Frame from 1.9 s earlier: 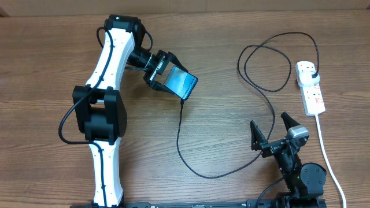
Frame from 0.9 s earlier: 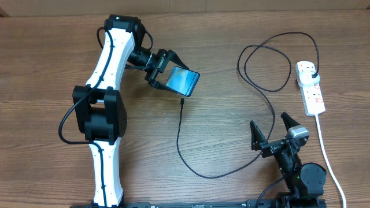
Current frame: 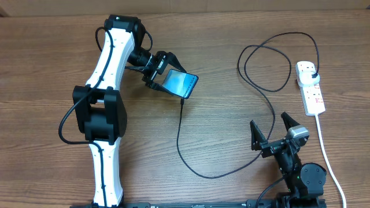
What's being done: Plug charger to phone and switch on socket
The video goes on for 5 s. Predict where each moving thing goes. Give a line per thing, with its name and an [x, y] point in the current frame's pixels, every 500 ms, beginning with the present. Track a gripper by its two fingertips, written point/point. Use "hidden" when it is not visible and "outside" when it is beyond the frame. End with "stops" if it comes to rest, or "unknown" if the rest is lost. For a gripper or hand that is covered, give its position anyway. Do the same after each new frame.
blue-screen smartphone: [180, 84] [178, 85] [181, 83] [184, 81] [185, 81] [183, 84] [182, 89] [184, 93] [191, 97] [195, 99] [195, 98]
robot's left gripper: [174, 91]/[185, 73] [173, 92]/[184, 74] [172, 93]/[183, 75] [177, 92]/[187, 73] [181, 88]/[191, 68] [173, 93]/[184, 75] [170, 96]/[182, 80] [177, 99]/[189, 84] [188, 104]/[202, 89] stops
robot's right gripper: [253, 122]/[281, 113] [253, 122]/[282, 113] [253, 121]/[282, 113] [255, 120]/[280, 115] [249, 122]/[270, 121] [243, 105]/[263, 107] [223, 94]/[234, 102] [204, 99]/[211, 106] [202, 101]/[208, 107] [200, 100]/[205, 105] [199, 100]/[200, 101]

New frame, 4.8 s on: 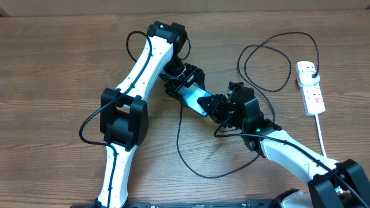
blue-screen smartphone: [195, 99] [195, 98] [196, 95] [204, 84] [214, 68] [217, 56] [221, 43] [221, 44] [221, 43] [219, 42] [216, 42]
robot's left gripper: [189, 104]/[202, 89] [189, 104]/[203, 89] [185, 105]/[204, 85] [192, 84]/[211, 70] [203, 60]/[211, 48] [212, 40]/[216, 30] [213, 38]/[219, 27] [219, 39]/[223, 31] [220, 37]/[222, 33] [220, 35]/[220, 34] [219, 34]/[219, 34]
robot's right gripper: [199, 101]/[202, 104] [199, 100]/[199, 100] [199, 97]/[199, 97] [210, 88]/[210, 88] [218, 65]/[218, 65] [219, 52]/[219, 52] [221, 49]/[221, 49] [221, 50]/[221, 50] [221, 49]/[221, 49] [220, 48]/[220, 49] [221, 44]/[217, 53]

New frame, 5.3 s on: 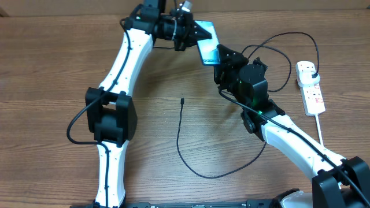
blue-screen smartphone: [208, 43] [174, 45] [142, 50] [139, 65] [140, 52] [134, 40] [130, 42] [131, 44] [131, 45] stops
robot's left gripper: [207, 35]/[208, 35] [171, 39]/[171, 39] [141, 44]/[141, 44] [142, 58]/[142, 58] [143, 44]/[143, 43] [133, 33]/[133, 32] [129, 36]/[129, 36] [129, 36]/[129, 36] stops
robot's right gripper: [219, 49]/[216, 59] [203, 66]/[207, 80] [204, 98]/[218, 111] [204, 115]/[215, 119] [202, 90]/[214, 94] [190, 96]/[199, 99] [180, 102]/[188, 105] [179, 103]/[185, 105] [179, 103]/[185, 105] [179, 104]/[184, 107] [181, 106]/[182, 106]

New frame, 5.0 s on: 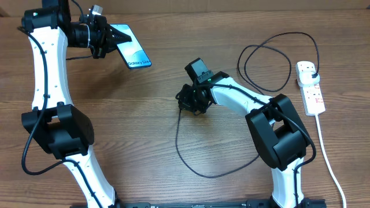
blue-screen smartphone: [131, 47] [131, 50] [131, 54] [134, 52] [147, 53] [164, 49] [166, 49] [172, 52] [175, 53] stops
black charger cable plug: [180, 102] [182, 99] [188, 82] [191, 85] [195, 102] [181, 98] [182, 93] [182, 91] [181, 90] stops
robot's left gripper: [130, 39]/[130, 39] [130, 44]/[131, 43] [131, 46]/[132, 46] [137, 44]/[137, 44] [152, 44]/[152, 44] [167, 39]/[167, 39] [168, 39]/[168, 39] [179, 42]/[179, 42] stops
robot's right gripper: [181, 106]/[182, 106] [184, 104]/[184, 104] [189, 88]/[189, 88] [193, 94]/[193, 94] [195, 111]/[195, 111] [182, 107]/[182, 107] [182, 101]/[182, 101] [182, 100]/[182, 100] [181, 98]/[181, 98] stops

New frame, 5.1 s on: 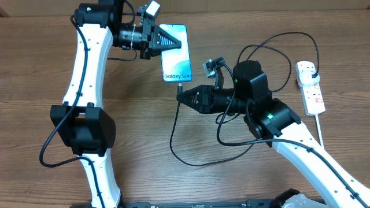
blue-screen smartphone: [176, 53] [177, 55] [177, 56] [177, 56] [178, 56] [178, 56] [178, 56] [178, 57] [177, 60] [173, 67] [167, 76]
black charger cable plug: [180, 88] [180, 88] [180, 88] [180, 88] [180, 88] [180, 88] [180, 88] [180, 89] [179, 92] [173, 99] [166, 106]
robot's left gripper: [180, 44]/[180, 44] [182, 45]/[182, 45] [182, 46]/[182, 46] [182, 47]/[182, 46] [183, 47]/[183, 47] [183, 47]/[183, 47] [183, 47]/[183, 47] [183, 49]/[183, 49] [183, 50]/[183, 50] [177, 61]/[178, 61] [171, 70]/[171, 70]
robot's right gripper: [179, 98]/[179, 98] [179, 98]/[179, 98] [179, 98]/[179, 98] [179, 98]/[179, 98] [180, 97]/[180, 97] [181, 97]/[181, 97] [181, 96]/[181, 96] [181, 96]/[181, 96] [181, 97]/[182, 97] [189, 96]/[195, 97] [197, 104]/[204, 106]

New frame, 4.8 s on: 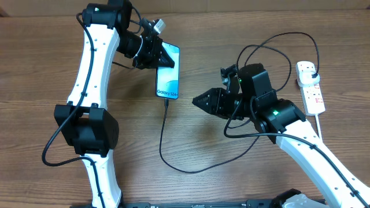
blue-screen smartphone: [168, 70] [166, 84] [166, 97] [164, 104] [164, 105] [164, 105] [165, 106] stops
black charger cable plug: [166, 102] [165, 112] [166, 122] [164, 129] [164, 129] [164, 130] [165, 131] stops
robot's left gripper: [173, 64]/[173, 64] [171, 79]/[171, 78] [169, 92]/[169, 92] [167, 101]/[167, 100] [165, 101]/[168, 100] [165, 102]/[168, 100] [164, 102]/[169, 100] [163, 103]/[169, 101] [156, 105]/[164, 103] [146, 104]/[155, 103] [135, 66]/[145, 64]
robot's right gripper: [195, 102]/[201, 104] [200, 106]/[207, 108] [202, 108]/[209, 111] [203, 110]/[211, 112] [203, 110]/[211, 112] [203, 110]/[211, 112] [203, 110]/[211, 112] [203, 110]/[211, 112] [203, 110]/[211, 112] [204, 111]/[211, 113] [217, 113]/[225, 115]

